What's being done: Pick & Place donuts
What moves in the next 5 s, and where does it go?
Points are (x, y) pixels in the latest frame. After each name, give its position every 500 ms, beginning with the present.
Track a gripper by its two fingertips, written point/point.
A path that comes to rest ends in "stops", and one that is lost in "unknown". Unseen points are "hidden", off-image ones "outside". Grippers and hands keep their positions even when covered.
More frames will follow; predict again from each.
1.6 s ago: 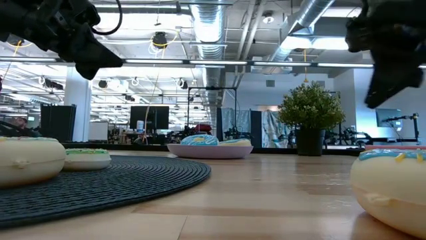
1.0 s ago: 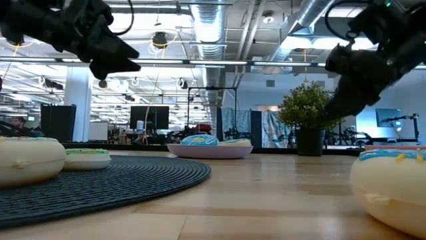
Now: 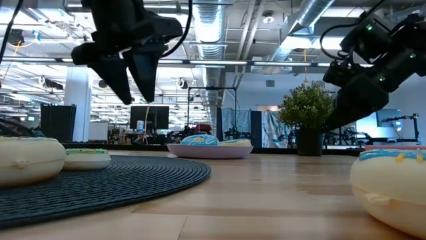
robot's left gripper: (130, 105)/(149, 104) (118, 108)/(145, 104) (126, 105)/(156, 101) (144, 107)/(175, 100) (153, 107)/(186, 98) (149, 109)/(192, 95) (105, 150)/(152, 150) (82, 158)/(130, 163) (68, 156)/(111, 163) (70, 160)/(107, 167) (65, 165)/(101, 174)

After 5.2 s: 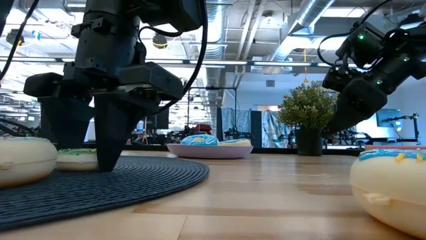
green-iced donut: (78, 160) (198, 127) (319, 93) (417, 75) (424, 114) (425, 141) hidden hidden hidden hidden hidden
robot's left gripper: (67, 166)/(99, 174) (103, 145)/(132, 149) (310, 36)/(339, 12) (416, 91)/outside (417, 119)/outside outside (391, 135)/outside (301, 96)/(312, 97) (299, 147)/(299, 147) (283, 132)/(283, 132) (198, 91)/(198, 91)
robot's right gripper: (321, 136)/(321, 136) (321, 136)/(321, 136) (325, 141)/(325, 141) (329, 144)/(329, 144) (329, 144)/(330, 145) (331, 146)/(332, 146) (331, 146)/(332, 146) (330, 145)/(330, 145) (321, 139)/(322, 139) (307, 124)/(308, 126) (290, 94)/(291, 98)

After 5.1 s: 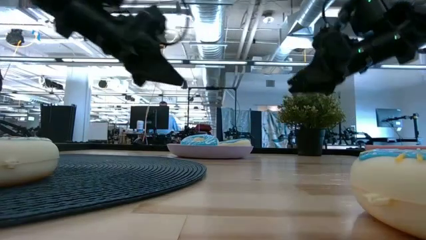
blue-iced donut with yellow sprinkles: (406, 191) (406, 191) (406, 191) (406, 191) (406, 191) (406, 191) (408, 190) (409, 192) (390, 158) (342, 134) (284, 131)
robot's left gripper: (186, 84)/(186, 84) (150, 66)/(150, 66) (141, 75)/(141, 75) (137, 87)/(137, 87) (135, 92)/(135, 92) (133, 95)/(133, 95) stops
robot's right gripper: (288, 85)/(289, 91) (290, 76)/(293, 88) (299, 73)/(304, 88) (394, 17)/(381, 54) outside/(390, 107) (423, 134)/(376, 146) outside outside outside (265, 81)/(268, 88) (223, 111)/(230, 115)

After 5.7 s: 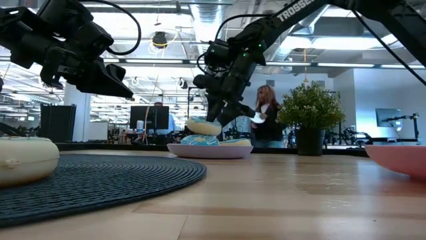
pale donut with blue drizzle: (17, 161) (17, 161) (17, 161) (17, 161) (17, 161) (17, 161) (17, 161) (17, 161) (18, 159) (22, 145) (27, 131)
robot's left gripper: (133, 96)/(133, 96) (133, 96)/(133, 96) (133, 96)/(133, 96) (136, 84)/(136, 84) (143, 44)/(131, 33) (126, 70)/(107, 57) (82, 109)/(49, 106) (77, 121)/(38, 114) (54, 153)/outside (41, 159)/outside (50, 135)/(29, 133)
robot's right gripper: (207, 127)/(215, 131) (208, 127)/(218, 132) (209, 119)/(223, 127) (225, 64)/(235, 74) (319, 64)/(326, 76) (344, 73)/(350, 84) (346, 72)/(350, 82) (346, 72)/(350, 83) (346, 69)/(350, 80) (341, 50)/(343, 65) (341, 51)/(343, 65)

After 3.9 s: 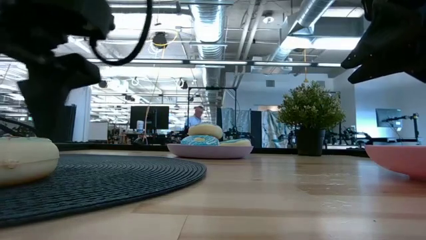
pale donut with blue drizzle: (17, 161) (22, 147) (26, 133) (143, 98) (215, 95) (216, 114) (209, 121) (208, 131) (210, 131) stops
robot's left gripper: (56, 144)/(3, 143) (43, 159)/outside (40, 148)/(15, 147) (187, 64)/(184, 61) (217, 94)/(219, 93) (211, 111)/(215, 111) (199, 114)/(204, 114) (201, 127)/(207, 128) (200, 127)/(210, 129) (197, 107)/(207, 108) (207, 77)/(207, 77)
robot's right gripper: (345, 70)/(350, 81) (341, 50)/(343, 65) (341, 50)/(343, 65) (340, 48)/(342, 62) (339, 48)/(342, 63) (335, 55)/(338, 70) (335, 55)/(339, 69) (334, 52)/(337, 67) (335, 53)/(337, 67) (334, 52)/(337, 67) (300, 79)/(303, 85)

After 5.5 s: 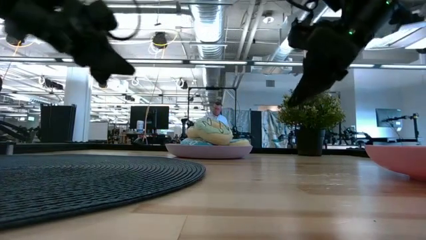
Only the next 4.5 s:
robot's left gripper: (139, 73)/(139, 73) (107, 64)/(107, 64) (104, 50)/(104, 50) (102, 52)/(102, 52) stops
robot's right gripper: (290, 108)/(290, 108) (313, 96)/(313, 96) (326, 91)/(326, 91) (325, 79)/(325, 79) (327, 73)/(327, 73) stops

